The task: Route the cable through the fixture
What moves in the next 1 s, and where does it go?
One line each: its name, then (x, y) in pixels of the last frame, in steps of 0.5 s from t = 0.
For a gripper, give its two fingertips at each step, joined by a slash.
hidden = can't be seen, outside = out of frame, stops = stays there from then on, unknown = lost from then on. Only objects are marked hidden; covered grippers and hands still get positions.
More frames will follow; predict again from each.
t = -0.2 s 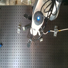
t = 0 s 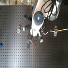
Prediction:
white cable with colored tape: (40, 27) (42, 29) (41, 29)
robot's right gripper: (37, 25)/(37, 25) (37, 28)/(37, 27) (37, 27)/(37, 27)

